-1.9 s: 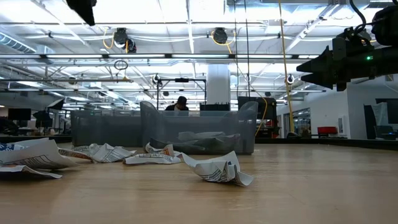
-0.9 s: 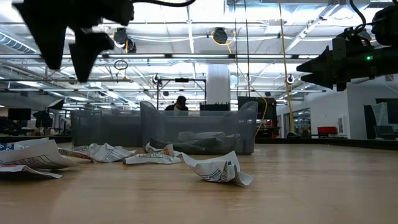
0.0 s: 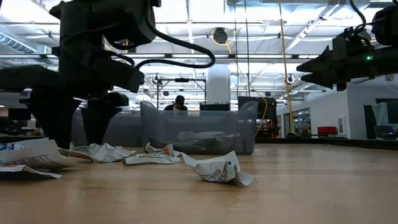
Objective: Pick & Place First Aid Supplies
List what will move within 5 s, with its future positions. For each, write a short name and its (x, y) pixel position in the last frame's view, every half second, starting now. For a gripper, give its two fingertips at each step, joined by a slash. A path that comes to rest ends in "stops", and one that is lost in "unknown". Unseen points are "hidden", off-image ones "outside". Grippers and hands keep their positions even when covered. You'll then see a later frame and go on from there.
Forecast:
small white packet: (81, 150) (69, 136) (45, 98) hidden hidden hidden (95, 80) (122, 89) hidden hidden hidden
robot's left gripper: (97, 158)/(65, 165) (80, 162)/(78, 162) (47, 45)/(47, 45) outside outside (128, 42)/(128, 42) (90, 85)/(90, 85) (122, 88)/(122, 88) (136, 115)/(136, 115) (138, 125)/(141, 125) (131, 103)/(141, 103)

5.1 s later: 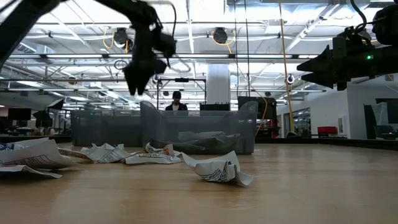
crumpled paper with black print: (108, 154) (108, 154) (108, 154) (108, 154) (108, 154) (108, 154) (108, 154) (110, 154) (111, 154) (117, 153) (124, 153)
crumpled paper with orange print: (70, 154) (70, 154) (70, 154) (70, 154) (70, 154) (70, 154) (70, 154) (72, 154) (74, 153) (80, 153) (89, 152)
robot's left gripper: (131, 96)/(139, 96) (142, 56)/(136, 46) (114, 17)/outside outside outside outside outside outside outside outside outside

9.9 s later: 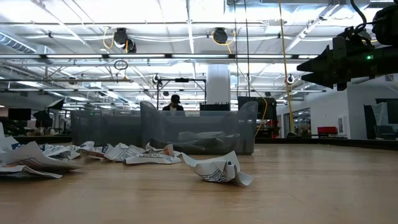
wrapped bandage: hidden (65, 76) (125, 84) hidden hidden hidden hidden hidden hidden hidden hidden
robot's left gripper: outside (65, 77)/(65, 77) (133, 85)/(133, 85) (142, 110)/(142, 110) (143, 124)/(146, 124) (136, 102)/(146, 101) (114, 94)/(124, 89) (36, 87)/(39, 77) outside outside outside

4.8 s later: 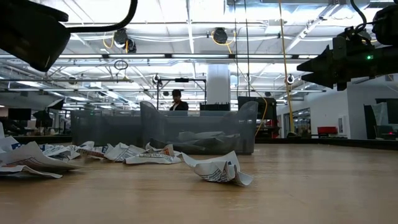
small white packet: hidden hidden hidden hidden hidden hidden (101, 63) (137, 90) hidden hidden hidden
robot's left gripper: outside outside outside outside outside outside (105, 68)/(105, 68) (138, 92)/(138, 92) (145, 113)/(145, 113) (147, 130)/(149, 130) (138, 114)/(151, 112)

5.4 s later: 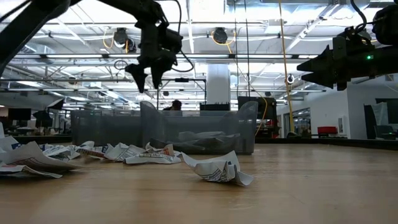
wrapped bandage: hidden hidden hidden hidden hidden hidden hidden hidden (1, 75) (34, 68) (82, 75)
robot's left gripper: (140, 93)/(154, 89) (114, 89)/(130, 80) (24, 73)/(33, 54) outside outside/(13, 103) outside outside outside outside outside (87, 81)/(87, 81)

